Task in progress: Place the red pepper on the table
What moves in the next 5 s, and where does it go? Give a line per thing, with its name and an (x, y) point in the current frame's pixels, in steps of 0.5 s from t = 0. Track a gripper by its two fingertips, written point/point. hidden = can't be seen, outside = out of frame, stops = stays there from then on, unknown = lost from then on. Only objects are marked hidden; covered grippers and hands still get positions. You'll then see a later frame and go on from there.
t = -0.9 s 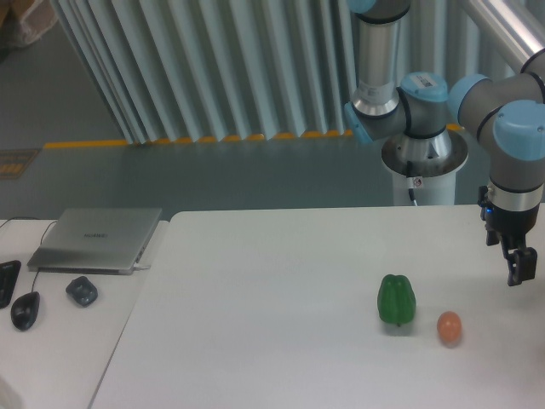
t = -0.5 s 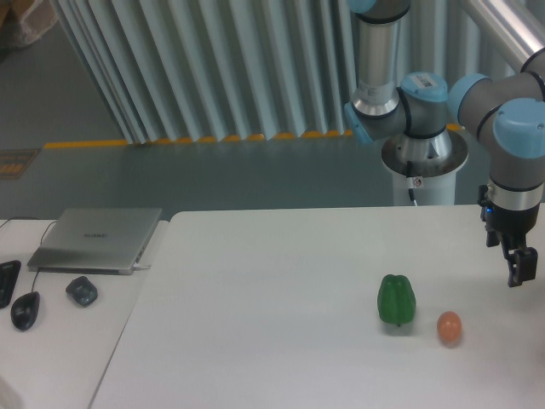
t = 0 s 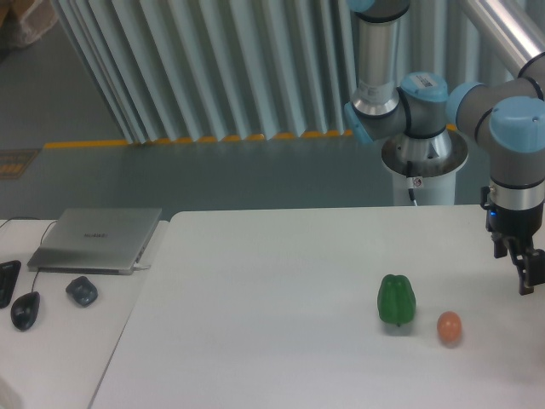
gripper: (526, 290)/(501, 257) outside/(532, 257) outside outside outside outside outside outside outside outside outside

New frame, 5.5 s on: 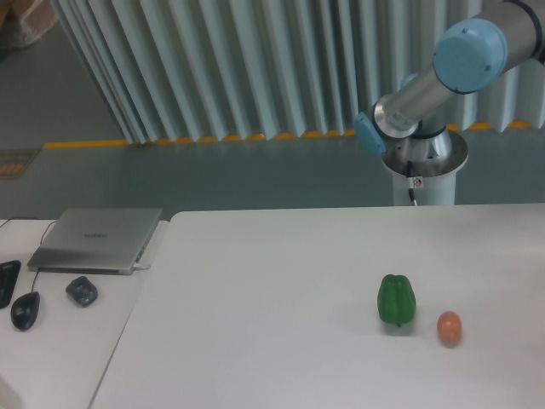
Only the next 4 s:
gripper: outside outside outside outside (538, 311)/(510, 286) (513, 317)/(491, 291) (510, 322)/(487, 294) (511, 327)/(482, 292) (535, 328)/(500, 294)

